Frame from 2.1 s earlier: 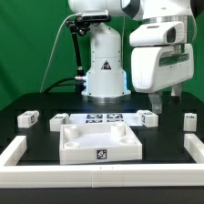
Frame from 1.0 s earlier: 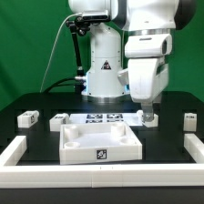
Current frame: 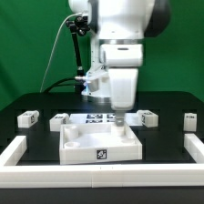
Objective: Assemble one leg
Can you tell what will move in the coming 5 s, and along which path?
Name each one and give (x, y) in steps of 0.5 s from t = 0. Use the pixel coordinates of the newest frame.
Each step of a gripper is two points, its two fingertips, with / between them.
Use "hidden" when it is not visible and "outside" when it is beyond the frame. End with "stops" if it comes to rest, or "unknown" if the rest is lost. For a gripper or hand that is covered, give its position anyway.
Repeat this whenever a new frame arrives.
white square tabletop: (99, 143) (99, 143) (99, 143) (99, 143) (99, 143) (97, 143) (100, 144) (127, 146) (143, 149) (150, 150) (156, 151)
gripper: (121, 125)/(119, 116) (98, 128)/(96, 118) (98, 129)/(95, 119) (94, 135)/(93, 124) (91, 136)/(91, 127) (91, 132)/(91, 131) (93, 132)/(93, 131) (119, 135)/(119, 134) (140, 139)/(139, 137) (146, 141)/(145, 139) (146, 143)/(144, 137)

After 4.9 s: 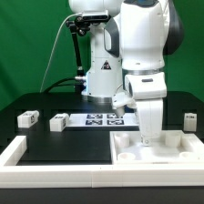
gripper: (146, 142)/(144, 138) (147, 146)/(143, 134) (150, 134)/(146, 124) (156, 122)/(154, 114) (149, 121)/(162, 113) (160, 117)/(185, 112) (175, 114)/(202, 112) (174, 113)/(202, 112) (174, 112)/(201, 112) (176, 114)/(202, 115) (176, 120)/(202, 121)

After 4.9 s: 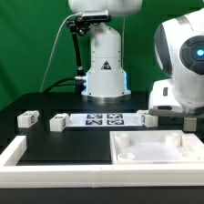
white table leg: (190, 122) (190, 122) (189, 122) (188, 117) (187, 103) (186, 96) (186, 96) (187, 95) (190, 95) (193, 94) (189, 101)
gripper: (177, 119)/(202, 120) (175, 120)/(200, 121) (182, 120)/(193, 121) (181, 117)/(193, 118) (175, 93)/(187, 94) (179, 98)/(191, 97) (178, 101)/(191, 100) (181, 97)/(194, 95) (185, 99)/(198, 97) (187, 99)/(200, 97) (181, 106)/(194, 104)

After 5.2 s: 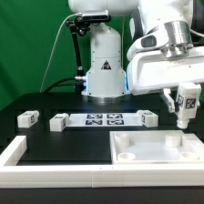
white table leg: (187, 105) (189, 110) (190, 117) (191, 127) (190, 135) (189, 138) (190, 138) stops
gripper: (178, 112)/(192, 110) (179, 117)/(193, 115) (179, 124)/(194, 122) (184, 136)/(199, 133) (180, 141)/(195, 139) (180, 146)/(195, 144) (172, 148)/(202, 143) (170, 146)/(202, 141) (174, 132)/outside (176, 134)/outside (179, 134)/outside

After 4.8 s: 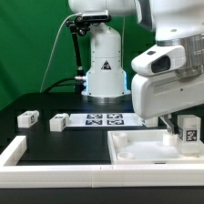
gripper: (177, 133)/outside (182, 133)/(202, 126) (181, 132)/(197, 128) (178, 131)/(195, 130) (183, 130)/(196, 132) (188, 129)/(198, 133) (180, 128)/outside (175, 132)/outside (178, 133)/outside (185, 132)/(202, 129) (181, 132)/(199, 130)

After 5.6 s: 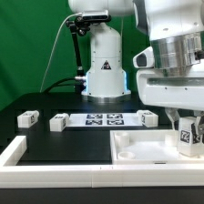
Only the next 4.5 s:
gripper: (181, 131)/(195, 133) (186, 130)/(195, 134) (182, 129)/(201, 136) (175, 132)/outside (179, 135)/outside (184, 135)/(201, 133) (182, 136)/(199, 134) (177, 136)/(193, 136) (178, 135)/(189, 137) (185, 133)/(189, 137)

